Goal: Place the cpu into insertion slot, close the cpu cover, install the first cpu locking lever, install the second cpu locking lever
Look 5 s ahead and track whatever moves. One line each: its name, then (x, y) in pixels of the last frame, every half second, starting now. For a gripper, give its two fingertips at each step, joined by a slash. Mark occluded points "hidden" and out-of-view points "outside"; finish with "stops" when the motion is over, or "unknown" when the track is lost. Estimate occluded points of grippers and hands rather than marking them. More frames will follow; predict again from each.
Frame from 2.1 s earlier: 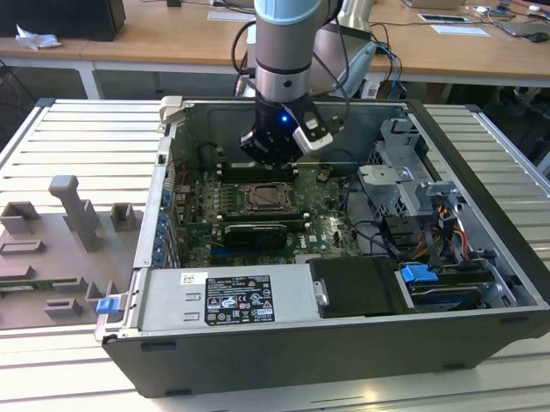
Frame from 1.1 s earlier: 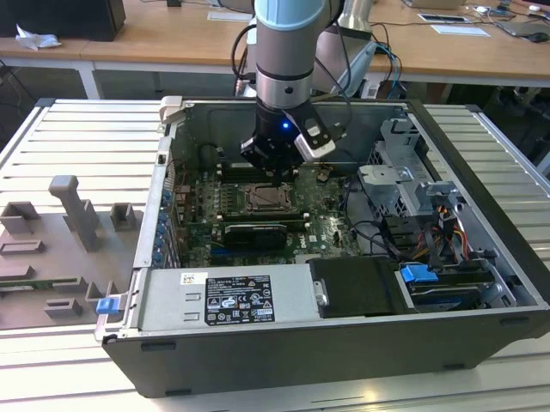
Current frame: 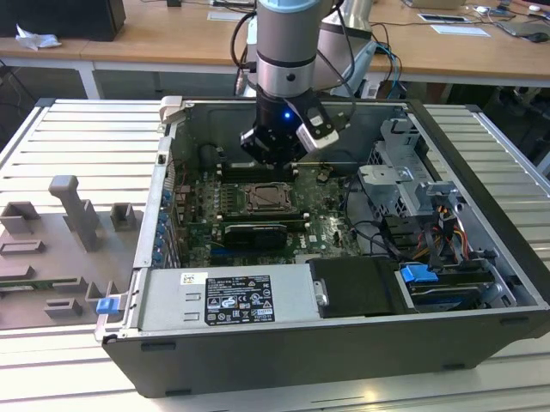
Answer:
gripper: (278, 180)/(278, 180) (279, 188)/(278, 188) (279, 195)/(279, 195) (279, 197)/(279, 197) (279, 197)/(279, 197) (278, 200)/(277, 200) (270, 203)/(269, 203) (259, 206)/(259, 206) (258, 209)/(258, 209) (255, 210)/(255, 210) (252, 211)/(252, 211)

